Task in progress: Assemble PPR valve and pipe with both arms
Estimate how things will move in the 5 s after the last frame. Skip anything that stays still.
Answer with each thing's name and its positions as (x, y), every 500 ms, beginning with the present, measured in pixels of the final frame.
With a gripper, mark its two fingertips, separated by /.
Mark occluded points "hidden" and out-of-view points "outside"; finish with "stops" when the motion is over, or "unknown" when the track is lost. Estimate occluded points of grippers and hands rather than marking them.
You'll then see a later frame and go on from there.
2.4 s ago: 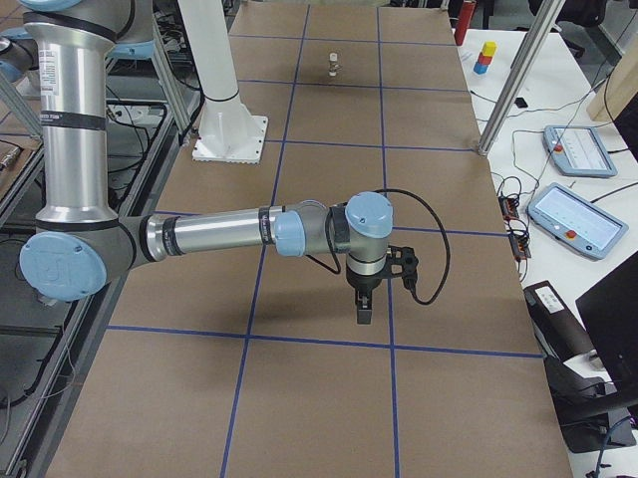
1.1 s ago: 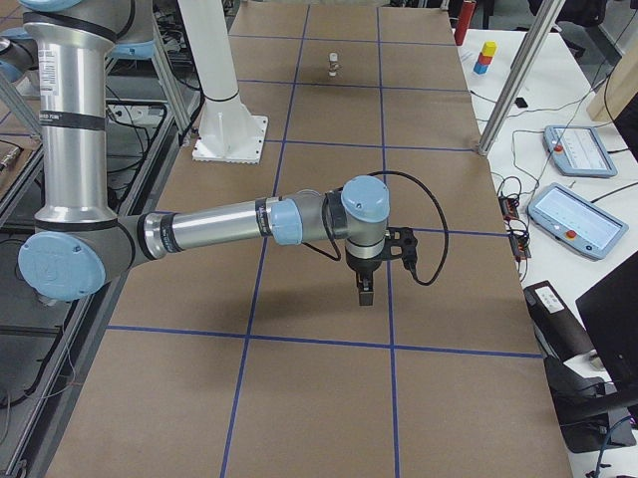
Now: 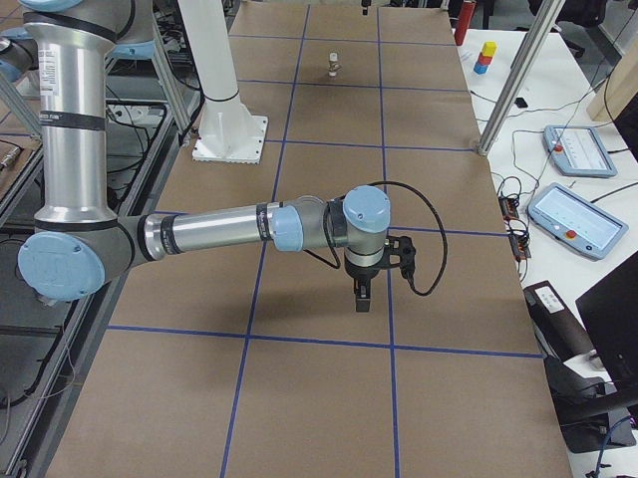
robot's left gripper: (367, 7)/(364, 16) (352, 28)/(349, 37) (343, 37)/(340, 46) (337, 46)/(336, 56) (336, 50)/(335, 61) (336, 52)/(335, 62) (335, 54)/(334, 63) (333, 57)/(333, 66) (333, 60)/(332, 66) (332, 59)/(331, 64) (340, 63)/(340, 69)

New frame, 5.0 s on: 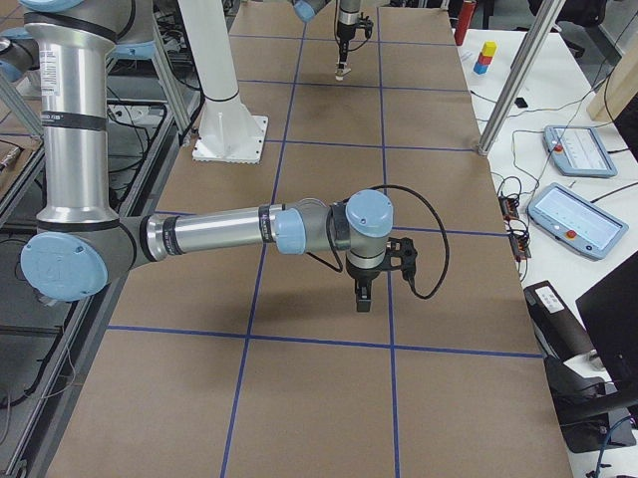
white and brass PPR valve: (341, 70) (352, 91) (364, 112) (368, 127) (365, 133) (363, 135) stops
robot's left gripper: (340, 63)/(340, 69) (353, 80)/(354, 86) (367, 106)/(369, 112) (366, 120)/(369, 127) (365, 126)/(367, 132) (362, 128)/(364, 134) (362, 128)/(364, 135) (361, 129)/(363, 136) (359, 131)/(361, 138) (358, 125)/(362, 137) (362, 112)/(367, 124)

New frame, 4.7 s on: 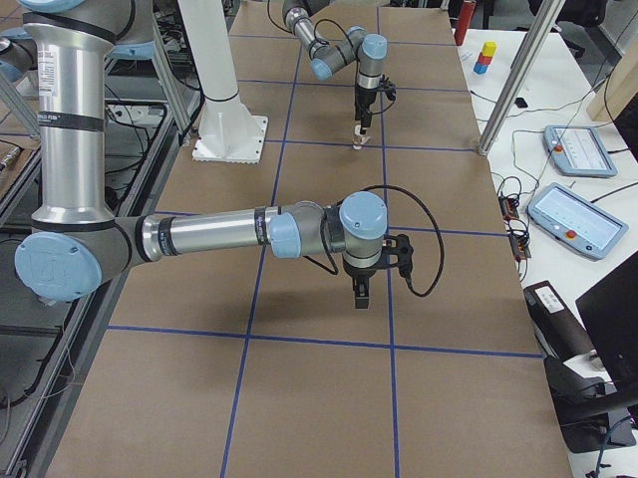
robot's left gripper: (358, 121)/(362, 134) (365, 99)/(371, 111) (366, 74)/(371, 84) (365, 61)/(369, 70) stops
robot's right gripper: (358, 267)/(361, 301) (355, 260)/(357, 293) (350, 237)/(345, 267) (342, 229)/(330, 255) (328, 218)/(310, 238) (320, 210)/(300, 227) (305, 214)/(286, 230) (302, 213)/(282, 228) (302, 215)/(283, 230) (299, 218)/(281, 232) (297, 221)/(281, 234)

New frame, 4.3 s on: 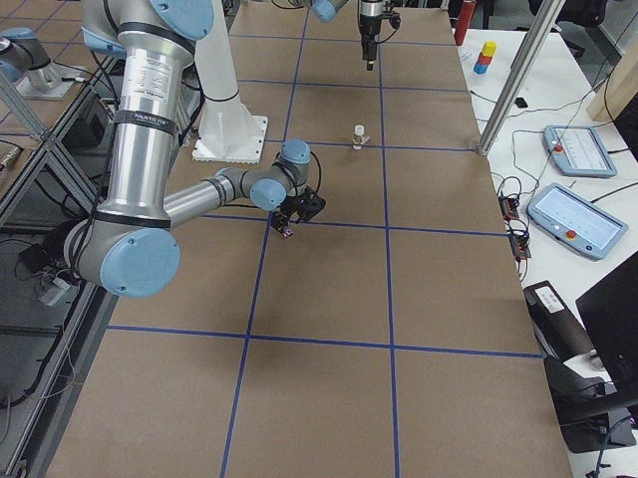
small metal pipe fitting: (287, 230) (287, 230) (287, 230) (287, 230) (288, 229) (290, 226) (305, 204) (319, 181) (336, 160) (352, 140) (358, 130)
robot's left gripper: (365, 61)/(369, 70) (365, 61)/(369, 70) (365, 61)/(369, 71) (365, 61)/(369, 71) (365, 61)/(369, 71) (365, 61)/(369, 71) (365, 61)/(369, 71) (367, 59)/(369, 69) (371, 51)/(371, 62) (371, 42)/(368, 52) (373, 34)/(370, 44)
robot's right gripper: (299, 217)/(281, 232) (298, 220)/(281, 233) (297, 223)/(282, 235) (297, 222)/(282, 234) (295, 222)/(283, 231) (292, 225)/(285, 229) (296, 214)/(291, 219) (319, 182)/(313, 186) (342, 145)/(336, 149) (353, 133)/(350, 138) (362, 123)/(361, 129)

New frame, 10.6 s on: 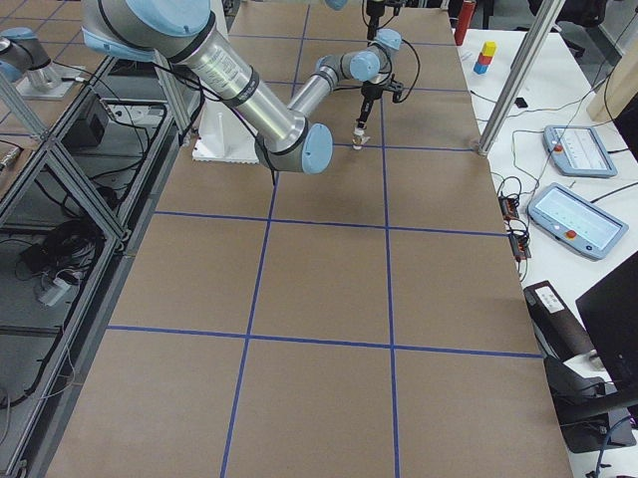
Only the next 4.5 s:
robot's left gripper: (372, 37)/(369, 47) (373, 37)/(369, 47) (374, 33)/(368, 44) (378, 8)/(369, 18) outside/(362, 6) outside/(357, 4) outside/(356, 2) outside stops
robot's right gripper: (362, 120)/(360, 128) (364, 114)/(360, 127) (378, 111)/(375, 125) (396, 165)/(403, 185) (396, 223)/(407, 249) (385, 293)/(390, 325) (376, 312)/(376, 347) (374, 306)/(374, 342) stops

